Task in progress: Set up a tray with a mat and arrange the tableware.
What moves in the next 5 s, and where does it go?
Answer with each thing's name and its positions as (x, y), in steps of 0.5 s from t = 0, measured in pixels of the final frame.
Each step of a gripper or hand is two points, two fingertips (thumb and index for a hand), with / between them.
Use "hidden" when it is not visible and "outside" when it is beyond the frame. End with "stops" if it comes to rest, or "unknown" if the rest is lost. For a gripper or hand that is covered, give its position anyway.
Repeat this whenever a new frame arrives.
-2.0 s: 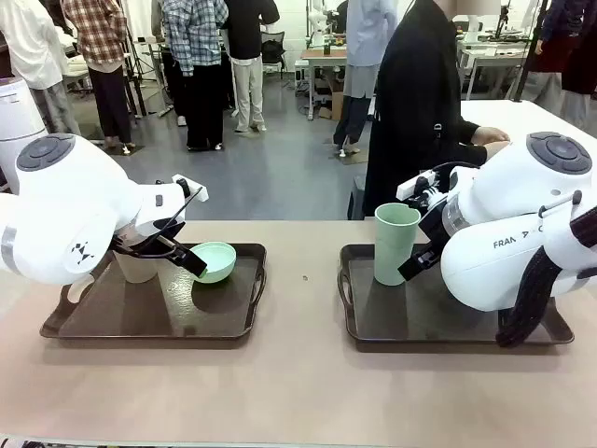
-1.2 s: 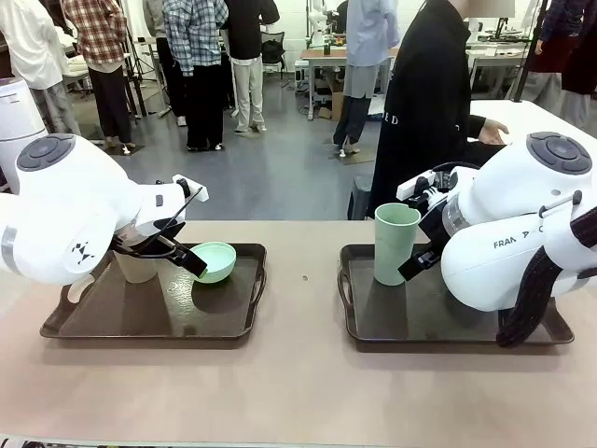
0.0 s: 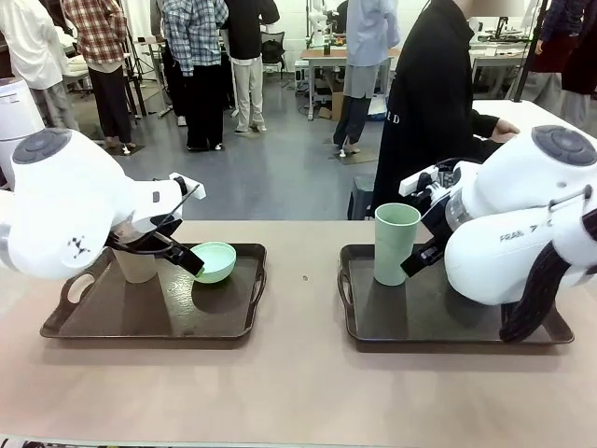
beige cloth mat: hidden (487, 129) (484, 136) (480, 145) (466, 153) (436, 149) (358, 147) (286, 146) (238, 153) (208, 169) (195, 180)
hand on the left: outside (516, 126)/(524, 136) (503, 134)/(512, 145) (487, 145)/(496, 155) (447, 145)/(451, 154) (410, 136)/(409, 147) (338, 131)/(336, 139) (272, 127)/(270, 132) (231, 132)/(230, 139) (195, 148)/(195, 155) (173, 161)/(169, 167)
hand on the right: (510, 136)/(520, 133) (491, 119)/(503, 121) (484, 124)/(497, 127) (481, 133)/(493, 137) (477, 136)/(485, 144) (455, 135)/(465, 146) (377, 138)/(384, 149) (304, 142)/(308, 152) (255, 151)/(258, 160) (226, 166)/(232, 175) (219, 173)/(228, 180)
robot's left gripper: (199, 272)/(169, 253) (139, 280)/(109, 267) (141, 281)/(110, 267) (63, 243)/(62, 251) (56, 227)/(66, 247) (36, 156)/(59, 198) (47, 165)/(67, 206) (63, 183)/(77, 224) stops
robot's right gripper: (438, 250)/(406, 271) (528, 239)/(487, 256) (526, 231)/(485, 249) outside/(592, 219) outside outside outside (593, 190)/outside outside stops

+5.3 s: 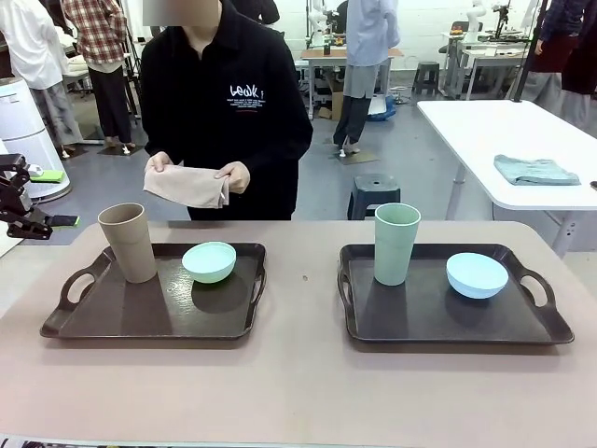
beige cloth mat: (188, 186) (188, 188) (185, 184) (188, 186) (188, 176) (188, 166) (194, 163) (205, 165) (216, 166) (211, 170) (204, 169)
hand on the left: (160, 169)/(154, 175) (157, 172)/(150, 177) (154, 168)/(146, 174) (158, 171)/(151, 175) (165, 151)/(160, 158) (172, 132)/(168, 141) (178, 123)/(176, 135) (182, 120)/(182, 137) (187, 118)/(188, 139) (189, 117)/(190, 136) (187, 119)/(185, 135)
hand on the right: (215, 176)/(226, 183) (217, 176)/(228, 184) (215, 173)/(225, 179) (217, 173)/(228, 179) (217, 175)/(225, 185) (217, 177)/(222, 191) (214, 164)/(217, 178) (208, 141)/(210, 154) (202, 119)/(202, 129) (194, 121)/(196, 129) (195, 121)/(197, 128)
robot's left gripper: (62, 180)/(77, 221) (62, 180)/(77, 221) (62, 180)/(77, 221) (62, 180)/(77, 221) (62, 180)/(77, 221) (76, 167)/(72, 184) (67, 168)/(60, 180) (60, 196)/(66, 194) (69, 178)/(78, 166) (56, 181)/(71, 165) (60, 189)/(85, 163)
robot's right gripper: outside outside outside outside (595, 184)/outside (454, 125)/(440, 65) (425, 115)/(404, 56) (361, 172)/(312, 146) (326, 195)/(277, 184) (315, 199)/(265, 193) (283, 206)/(234, 204)

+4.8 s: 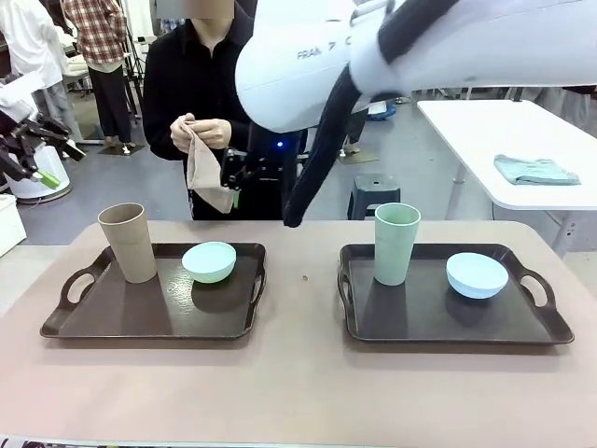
beige cloth mat: (207, 172) (199, 164) (188, 162) (179, 142) (178, 143) (181, 145) (198, 147) (202, 140) (205, 149) (206, 153) (208, 153)
hand on the left: (191, 117)/(190, 133) (180, 121)/(178, 137) (140, 114)/(136, 124) (118, 100)/(124, 115) (152, 79)/(150, 90) (182, 64)/(174, 73) (200, 73)/(189, 90) (179, 95)/(177, 106) (174, 83)/(172, 93) (180, 86)/(176, 96) (189, 96)/(181, 105)
hand on the right: (189, 122)/(192, 129) (202, 119)/(203, 128) outside outside outside outside (196, 81)/(199, 89) (216, 75)/(215, 83) (234, 101)/(235, 109) outside outside
robot's left gripper: (57, 184)/(81, 158) (56, 185)/(80, 160) (61, 212)/(89, 188) (75, 233)/(100, 211) (77, 233)/(102, 212) (100, 247)/(120, 227) (110, 246)/(128, 223) (118, 249)/(136, 225) (127, 254)/(146, 229) (137, 250)/(148, 236) (136, 252)/(149, 234)
robot's right gripper: (290, 205)/(241, 203) (286, 202)/(237, 200) (272, 226)/(227, 231) (266, 231)/(222, 236) (266, 233)/(223, 239) (257, 245)/(216, 252) (251, 251)/(211, 258) (247, 254)/(207, 261) (250, 252)/(211, 257) (236, 260)/(227, 261) (234, 259)/(226, 260)

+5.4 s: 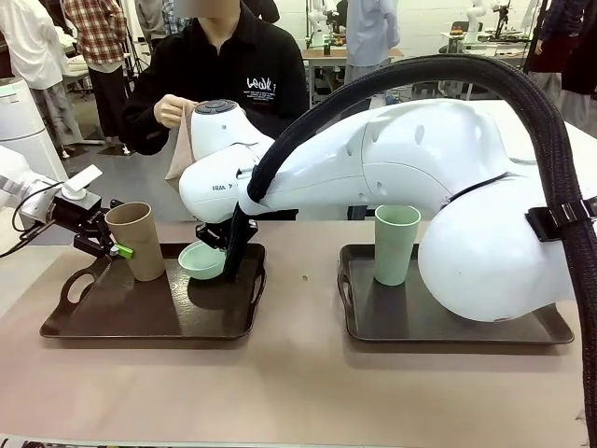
brown cup: (137, 241) (122, 208) (107, 175) (102, 165) (103, 170) (104, 171) (104, 171) (104, 171) (104, 171) (104, 171) (111, 187)
green bowl: (205, 259) (194, 229) (183, 199) (179, 188) (178, 190) (178, 190) (178, 190) (178, 190) (178, 190) (178, 190) (193, 213)
beige cloth mat: (209, 154) (203, 158) (198, 161) (182, 190) (159, 236) (149, 285) (149, 303) (151, 303) stops
hand on the left: (196, 104)/(186, 112) (157, 101)/(149, 110) (117, 98)/(112, 109) (79, 149)/(72, 159) (42, 235)/(32, 243) (32, 283)/(21, 297) (63, 276)/(48, 292) (113, 242)/(97, 251) (128, 223)/(114, 229) (194, 205)/(189, 214) outside
hand on the right: outside outside (271, 112)/(269, 120) (264, 158)/(260, 169) (253, 236)/(245, 250) (242, 282)/(242, 297) (248, 270)/(257, 288) (257, 244)/(263, 253) (267, 228)/(273, 236) (242, 208)/(242, 216) (249, 204)/(246, 215)
robot's left gripper: (133, 254)/(150, 231) (121, 239)/(141, 217) (98, 183)/(121, 158) (99, 187)/(122, 163) (99, 187)/(122, 162) (99, 187)/(122, 162) (99, 187)/(122, 162) (99, 187)/(122, 162) (99, 187)/(122, 162) (99, 187)/(122, 162) (105, 201)/(128, 175)
robot's right gripper: (230, 257)/(229, 257) (222, 242)/(221, 242) (206, 190)/(204, 190) (212, 188)/(209, 188) (211, 189)/(209, 189) (211, 188)/(209, 188) (211, 188)/(209, 188) (211, 188)/(209, 188) (211, 188)/(209, 188) (211, 188)/(209, 188) (223, 208)/(221, 208)

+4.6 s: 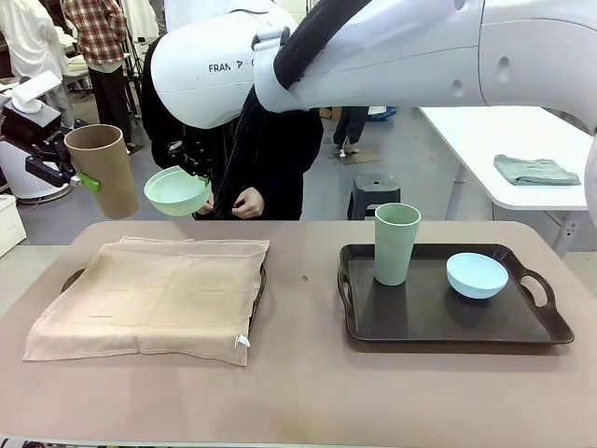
brown cup: (104, 171) (114, 195) (125, 227) (131, 234) (143, 248) stops
green bowl: (178, 190) (196, 222) (206, 258) (208, 263) (213, 270) stops
hand on the left: (210, 202)/(207, 211) outside (205, 197)/(209, 209) outside outside (319, 194)/(317, 200) (372, 175)/(375, 181) (432, 175)/(438, 181) (493, 170)/(498, 178) (535, 167)/(539, 176) (549, 168)/(553, 179)
hand on the right: (235, 203)/(233, 212) (249, 204)/(246, 215) outside outside outside (340, 202)/(343, 208) outside outside outside (490, 146)/(496, 148) (517, 151)/(524, 154)
robot's left gripper: (99, 187)/(122, 162) (109, 212)/(132, 186) (117, 241)/(141, 216) (125, 249)/(148, 224) (136, 263)/(158, 239) (134, 262)/(158, 236) (119, 264)/(144, 240) (90, 238)/(105, 218) (73, 194)/(68, 172) (93, 183)/(76, 159) (81, 189)/(65, 164)
robot's right gripper: (211, 188)/(209, 188) (230, 221)/(228, 221) (234, 256)/(232, 256) (235, 264)/(234, 264) (243, 268)/(233, 269) (243, 267)/(230, 268) (236, 234)/(223, 235) (247, 219)/(233, 221) (288, 192)/(272, 194) (319, 185)/(301, 186) (315, 187)/(298, 188)

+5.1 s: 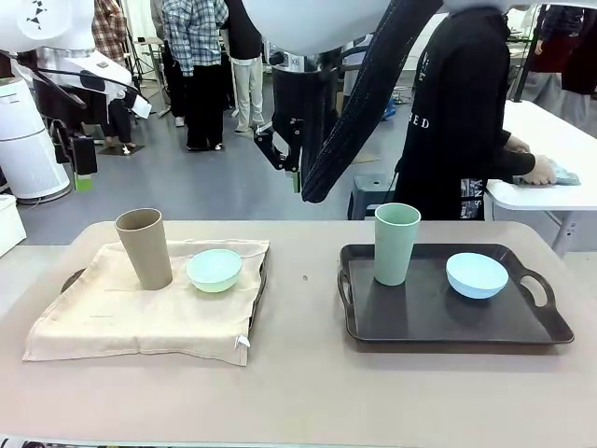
blue cloth mat: (544, 172) (536, 161) (529, 150) (518, 144) (504, 146) (473, 150) (441, 156) (411, 164) (414, 181) (421, 191) (420, 191)
hand on the left: (552, 168)/(556, 179) (542, 154)/(545, 166) (531, 140)/(534, 153) (516, 134)/(519, 146) (493, 140)/(499, 149) (456, 140)/(464, 151) (428, 143)/(424, 156) (394, 149)/(384, 162) (393, 164)/(379, 177) (396, 175)/(381, 187) (392, 179)/(380, 191)
hand on the right: (522, 152)/(530, 155) (519, 142)/(528, 145) (515, 133)/(526, 136) (506, 129)/(517, 132) (488, 133)/(499, 137) (465, 134)/(479, 139) (444, 140)/(454, 146) (426, 148)/(436, 155) (435, 165)/(446, 173) (446, 178)/(458, 185) (445, 175)/(456, 183)
robot's left gripper: (82, 189)/(66, 164) (83, 189)/(67, 164) (101, 189)/(77, 172) (125, 175)/(87, 169) (164, 151)/(116, 161) (171, 147)/(128, 162) (138, 115)/(121, 154) (124, 129)/(114, 173) (78, 127)/(94, 181) (62, 145)/(81, 199) (61, 145)/(81, 199)
robot's right gripper: (315, 187)/(297, 188) (320, 185)/(290, 187) (363, 179)/(306, 184) (413, 182)/(368, 185) (455, 161)/(414, 152) (483, 156)/(445, 139) (526, 108)/(516, 46) (561, 124)/(568, 47) outside outside outside

